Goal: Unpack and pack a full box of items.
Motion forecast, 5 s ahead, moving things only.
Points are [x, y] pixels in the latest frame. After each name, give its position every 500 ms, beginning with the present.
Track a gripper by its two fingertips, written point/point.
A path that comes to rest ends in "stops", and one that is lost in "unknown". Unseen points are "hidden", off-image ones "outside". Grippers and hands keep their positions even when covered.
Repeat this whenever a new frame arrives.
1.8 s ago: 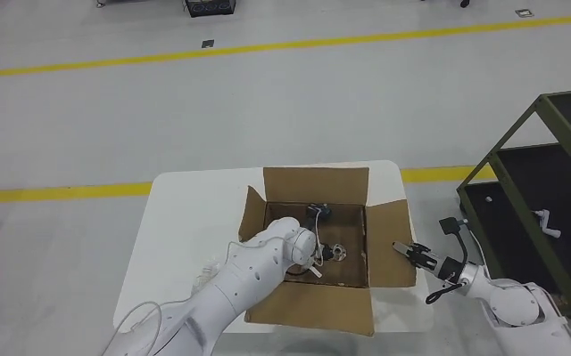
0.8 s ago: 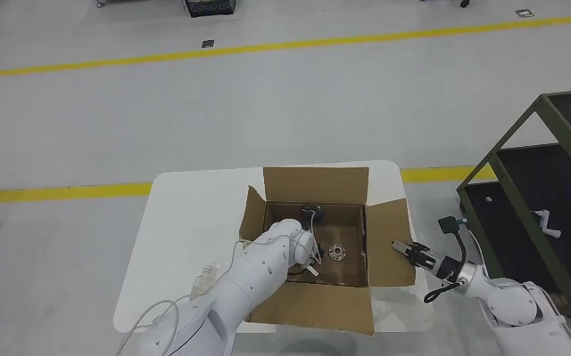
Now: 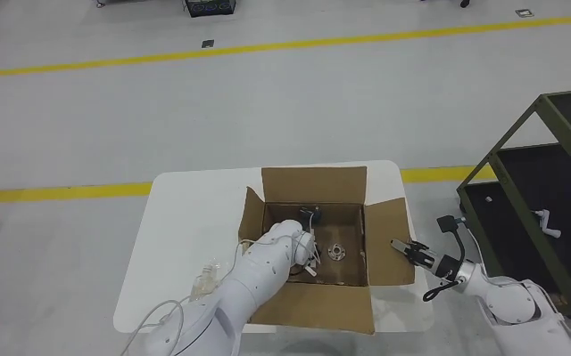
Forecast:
open cardboard box: [314, 247] [312, 248] [310, 248] [308, 248] [310, 246] [311, 242] [311, 239] [311, 240] [310, 240] [305, 241] [310, 236]
white spray bottle: hidden hidden [309, 248] [310, 247] [317, 240] [325, 229] [326, 219] [325, 214] [327, 213] [297, 198] [268, 196]
robot's left gripper: [294, 245]/[322, 256] [295, 248]/[321, 257] [296, 250]/[317, 258] [300, 252]/[311, 256] [308, 242]/[319, 246] [319, 231]/[330, 234] [319, 221]/[332, 224] [318, 214]/[331, 218] [320, 214]/[333, 218] [291, 200]/[305, 203] [260, 197]/[274, 199]
robot's right gripper: [390, 242]/[390, 242] [389, 242]/[389, 242] [384, 243]/[384, 243] [382, 242]/[383, 242] [385, 240]/[385, 240] [382, 237]/[392, 236] [386, 234]/[400, 234] [384, 232]/[397, 232] [374, 234]/[387, 232] [376, 235]/[376, 235] [382, 227]/[382, 227]

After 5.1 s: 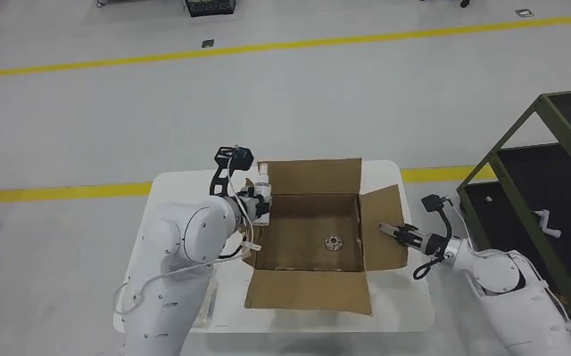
open cardboard box: [311, 235] [310, 235] [305, 237] [312, 231] [316, 224] [319, 224] [319, 224] [321, 224] [323, 224] stops
white spray bottle: [262, 196] [223, 208] [213, 226] [213, 238] [219, 247] [228, 262] [231, 279] [230, 287] [229, 291] [225, 295] [220, 297]
round metal flange: [333, 242] [333, 243] [329, 247] [336, 238] [339, 234] [340, 238] [340, 239] [342, 238] [345, 238] [348, 237] [351, 236]
robot's left gripper: [256, 198]/[271, 200] [217, 212]/[232, 211] [206, 229]/[220, 227] [205, 242]/[219, 240] [213, 250]/[226, 247] [223, 266]/[236, 264] [227, 281]/[239, 281] [228, 288]/[240, 287] [223, 295]/[235, 295] [222, 299]/[234, 298] [209, 299]/[245, 297]
robot's right gripper: [379, 227]/[383, 227] [376, 232]/[392, 231] [371, 243]/[381, 243] [379, 239]/[379, 239] [382, 220]/[387, 221] [384, 241]/[390, 246] [402, 235]/[397, 247] [380, 246]/[380, 255] [381, 252]/[381, 252] [395, 248]/[395, 248] [394, 247]/[394, 247]

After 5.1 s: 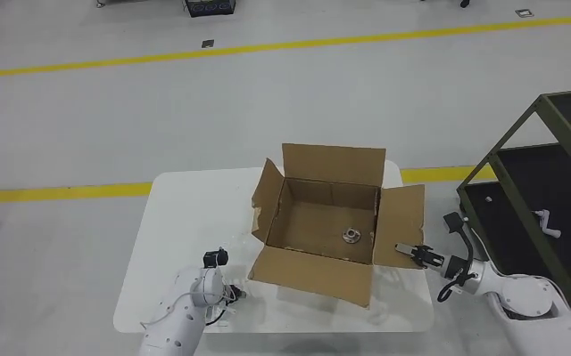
open cardboard box: [327, 223] [327, 223] [326, 222] [325, 222] [323, 221] [321, 222] [315, 229] [310, 236] stops
round metal flange: [352, 236] [349, 236] [347, 236] [346, 235] [345, 234] [344, 234] [337, 237] [331, 241] stops
robot's left gripper: [206, 298]/[247, 296] [215, 264]/[261, 262] [206, 240]/[255, 235] [238, 218]/[285, 219] [242, 205]/[287, 205] [249, 206]/[274, 205] [255, 214]/[255, 214] [246, 243]/[247, 243] [229, 243]/[260, 238] [202, 228]/[250, 219] [201, 225]/[248, 214]
robot's right gripper: [394, 247]/[394, 247] [392, 247]/[392, 247] [395, 247]/[395, 247] [393, 247]/[393, 247] [390, 247]/[390, 247] [389, 242]/[389, 242] [390, 236]/[390, 236] [384, 237]/[385, 238] [390, 226]/[405, 227] [388, 208]/[417, 195] [373, 212]/[374, 212]

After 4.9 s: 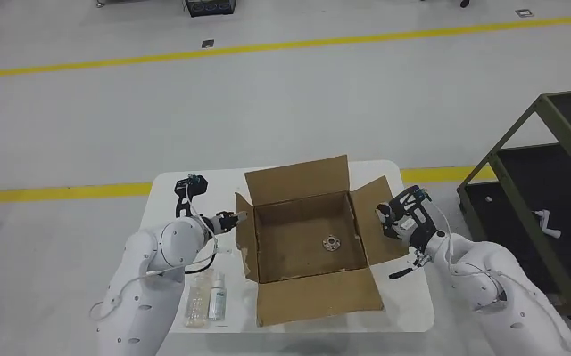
robot's right gripper: [374, 212]/[375, 211] [374, 212]/[374, 212] [343, 217]/[343, 217] [333, 217]/[333, 217] [334, 216]/[334, 215] [321, 220]/[321, 219] [316, 226]/[316, 226] [317, 232]/[318, 232] [327, 242]/[328, 242] [327, 243]/[337, 235] [323, 246]/[339, 231]

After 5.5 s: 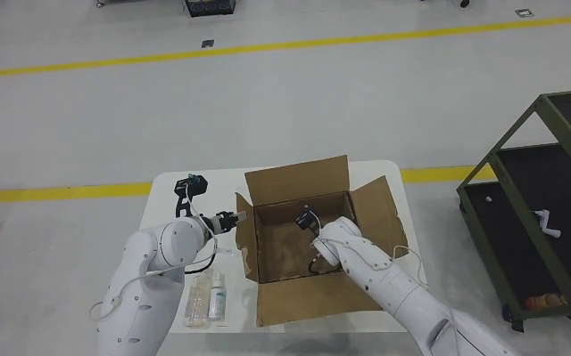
round metal flange: hidden hidden hidden hidden hidden [310, 239] [316, 229] [327, 222] [337, 222] [354, 211] [374, 204]
robot's right gripper: [323, 247]/[339, 232] [321, 247]/[337, 233] [324, 247]/[338, 234] [323, 248]/[336, 237] [321, 244]/[326, 239] [307, 245]/[312, 240] [308, 224]/[315, 220] [323, 216]/[331, 211] [328, 216]/[336, 211] [333, 211]/[340, 206] [372, 203]/[380, 200]

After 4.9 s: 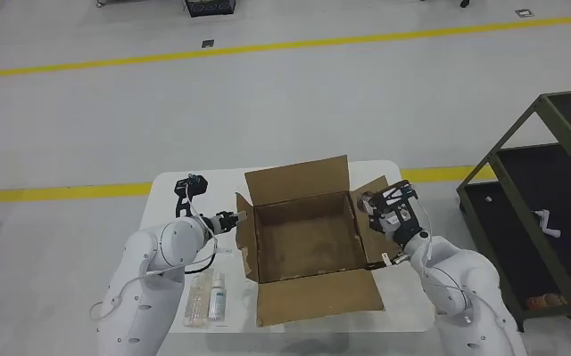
round metal flange: [367, 202] [403, 213] [419, 234] [417, 256] [411, 272] [405, 289] stops
robot's right gripper: [363, 203]/[371, 199] [403, 209]/[412, 207] [421, 233]/[430, 232] [412, 260]/[420, 259] [406, 281]/[415, 280] [403, 292]/[411, 291] [400, 292]/[410, 291] [396, 284]/[417, 281] [436, 241]/[436, 241] [443, 228]/[443, 228] [425, 193]/[425, 192]

